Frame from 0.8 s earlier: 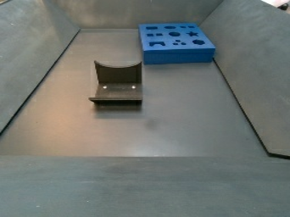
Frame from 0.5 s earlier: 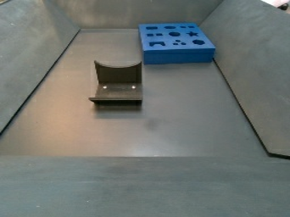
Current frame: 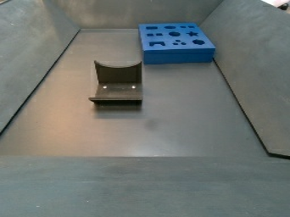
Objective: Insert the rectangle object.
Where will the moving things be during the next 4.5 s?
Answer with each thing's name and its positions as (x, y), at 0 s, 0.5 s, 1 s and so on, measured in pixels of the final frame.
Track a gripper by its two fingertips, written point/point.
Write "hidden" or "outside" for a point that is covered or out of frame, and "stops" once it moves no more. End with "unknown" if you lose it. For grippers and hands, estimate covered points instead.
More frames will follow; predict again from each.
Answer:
light blue rectangular peg: hidden hidden (151, 1) (149, 5) (148, 9) (149, 11) (150, 13) (151, 14) (151, 14) (147, 24)
robot gripper: outside outside outside (140, 4)/(155, 3) (141, 6)/(156, 5) (142, 9)/(156, 8) (143, 11)/(157, 10) (143, 12)/(157, 11) (144, 13)/(158, 12) (141, 24)/(154, 23)

